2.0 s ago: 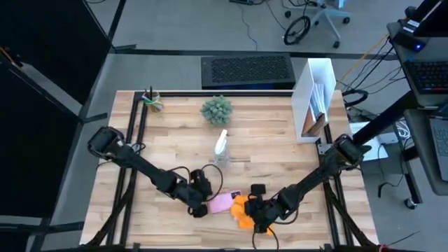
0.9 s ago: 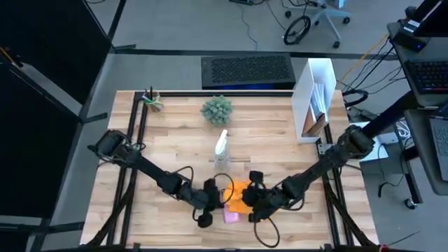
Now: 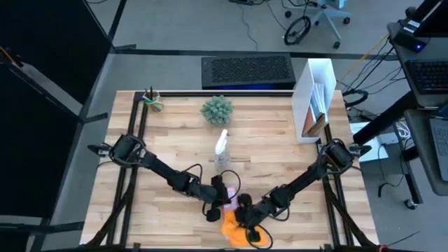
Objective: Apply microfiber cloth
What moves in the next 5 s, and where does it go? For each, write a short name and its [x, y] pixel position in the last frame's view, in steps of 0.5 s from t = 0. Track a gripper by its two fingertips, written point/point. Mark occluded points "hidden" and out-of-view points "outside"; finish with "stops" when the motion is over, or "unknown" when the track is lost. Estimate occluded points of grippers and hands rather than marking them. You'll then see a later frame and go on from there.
smartphone with pink case: [230, 205] [231, 205] [231, 205] [230, 205] [230, 205] [230, 205] [232, 206] [236, 206] [243, 204] [250, 202] [252, 200]
orange microfiber cloth: [242, 229] [239, 212] [238, 218] [271, 209] [283, 199] [287, 196] stops
left gripper: [231, 202]/[231, 200] [231, 202]/[231, 200] [232, 202]/[232, 200] [232, 203]/[232, 200] [224, 205]/[224, 201] [220, 206]/[220, 202] [223, 205]/[223, 202] [228, 205]/[228, 202] [222, 201]/[222, 198] [218, 199]/[218, 194] [221, 198]/[221, 194]
right gripper: [235, 218]/[235, 213] [237, 208]/[237, 204] [233, 211]/[233, 206] [261, 201]/[262, 197] [271, 196]/[274, 187] [252, 202]/[259, 192] [235, 208]/[243, 200] [232, 208]/[240, 202] [240, 204]/[244, 199] [244, 203]/[245, 198] [253, 202]/[255, 194]

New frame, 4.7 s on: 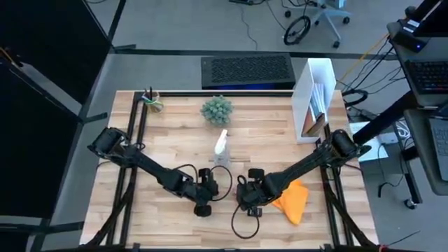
orange microfiber cloth: [290, 197] [289, 197] [288, 197] [288, 197] [286, 204] [264, 201] [249, 194] [249, 193] [249, 191] [261, 199] [269, 208]
left gripper: [217, 198]/[217, 193] [224, 199]/[224, 194] [232, 199]/[232, 195] [238, 200]/[238, 196] stops
right gripper: [244, 204]/[245, 197] [259, 202]/[261, 193] [274, 199]/[278, 188] [284, 196]/[287, 187] [283, 199]/[285, 194] [262, 197]/[263, 193] [249, 192]/[249, 188] [248, 190]/[248, 186] [247, 187]/[247, 183] [258, 196]/[259, 192] [265, 203]/[266, 199]

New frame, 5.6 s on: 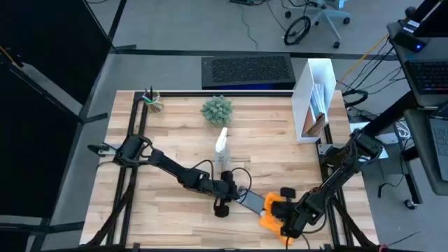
smartphone with pink case: [252, 201] [252, 202] [253, 203] [252, 204] [252, 205] [253, 210] [255, 213] [255, 214] stops
orange microfiber cloth: [277, 218] [265, 190] [251, 185] [249, 194] [250, 200] [256, 204] [258, 206] [256, 208] [260, 215] [259, 215] [258, 210]
left gripper: [239, 200]/[239, 196] [239, 200]/[239, 196] [239, 200]/[239, 196] [239, 199]/[239, 196] [238, 199]/[238, 195] [240, 202]/[240, 199] [243, 206]/[243, 202] stops
right gripper: [272, 211]/[272, 207] [265, 193]/[266, 189] [254, 192]/[256, 188] [254, 199]/[255, 196] [255, 204]/[256, 200] [263, 205]/[264, 201] [265, 206]/[265, 202] [261, 210]/[262, 206] [265, 219]/[266, 215] [266, 217]/[266, 214] [264, 213]/[265, 209]

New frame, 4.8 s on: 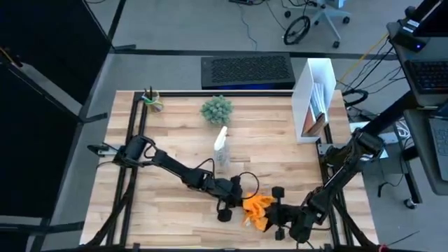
smartphone with pink case: [258, 216] [258, 215] [258, 213] [258, 213] [258, 213] [259, 213] [258, 213] [256, 213] [257, 211] [261, 208] [262, 206]
orange microfiber cloth: [258, 211] [258, 210] [259, 211] [267, 222] [274, 229] [265, 223] [282, 228] [298, 213] [297, 205] [291, 203] [293, 204]
left gripper: [245, 206]/[245, 202] [248, 205]/[248, 201] [250, 204]/[250, 200] [251, 202]/[251, 199] [251, 202]/[251, 199] [251, 202]/[251, 199] [250, 202]/[250, 199] [245, 205]/[245, 202] [245, 206]/[245, 202] [252, 197]/[252, 193] [239, 193]/[239, 189]
right gripper: [264, 212]/[265, 209] [264, 213]/[265, 210] [266, 216]/[267, 213] [274, 224]/[275, 220] [279, 226]/[280, 222] [270, 221]/[270, 218] [283, 222]/[284, 218] [295, 208]/[299, 201] [285, 207]/[292, 195] [272, 208]/[277, 195] [277, 198]/[282, 186]

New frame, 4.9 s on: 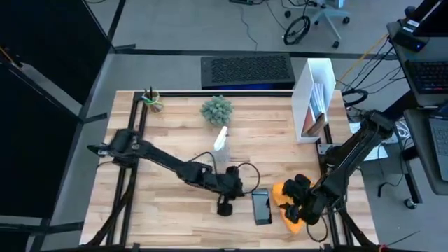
left gripper: [245, 197]/[245, 193] [217, 176]/[217, 173] [198, 158]/[198, 156] [188, 153]/[188, 151] [179, 153]/[179, 151] stops
right gripper: [279, 206]/[284, 193] [273, 165]/[273, 159] [273, 156]/[273, 153] [277, 152]/[277, 149] [280, 152]/[280, 149] [281, 155]/[281, 152] stops

